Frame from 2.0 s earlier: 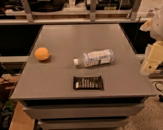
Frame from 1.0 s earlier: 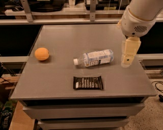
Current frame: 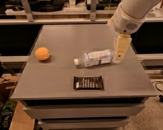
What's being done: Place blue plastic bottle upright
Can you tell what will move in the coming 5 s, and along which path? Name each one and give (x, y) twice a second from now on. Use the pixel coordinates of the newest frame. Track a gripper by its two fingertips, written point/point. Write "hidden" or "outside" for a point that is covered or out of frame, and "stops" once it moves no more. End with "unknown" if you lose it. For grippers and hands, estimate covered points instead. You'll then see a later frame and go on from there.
clear plastic bottle with blue label: (95, 58) (95, 58) (95, 58) (95, 58) (94, 58) (94, 57) (95, 56) (95, 52) (95, 43) (93, 31) (90, 27)
robot gripper: (117, 62)/(108, 24) (108, 63)/(98, 29) (99, 65)/(87, 34) (93, 66)/(81, 39) (92, 68)/(84, 47) (91, 68)/(85, 52) (91, 66)/(87, 53) (90, 63)/(86, 49) (90, 52)/(85, 38) (87, 39)/(84, 26) (83, 34)/(81, 22)

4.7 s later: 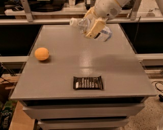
clear plastic bottle with blue label: (92, 29) (88, 26) (86, 27) (83, 34) (81, 39) (78, 41) (78, 42) (77, 44) (77, 45) stops
robot gripper: (86, 37)/(83, 24) (82, 33)/(80, 21) (79, 34)/(78, 22) (76, 40)/(75, 28) (72, 44)/(73, 32) (69, 46)/(72, 34) (68, 46)/(72, 34) (67, 46)/(72, 35) (67, 46)/(72, 36) stops

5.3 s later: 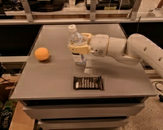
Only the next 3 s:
robot gripper: (68, 46)/(74, 37) (68, 47)/(73, 37) (67, 47)/(73, 37) (68, 51)/(75, 35) (70, 59)/(79, 30) (74, 58)/(85, 27) (79, 58)/(88, 26)

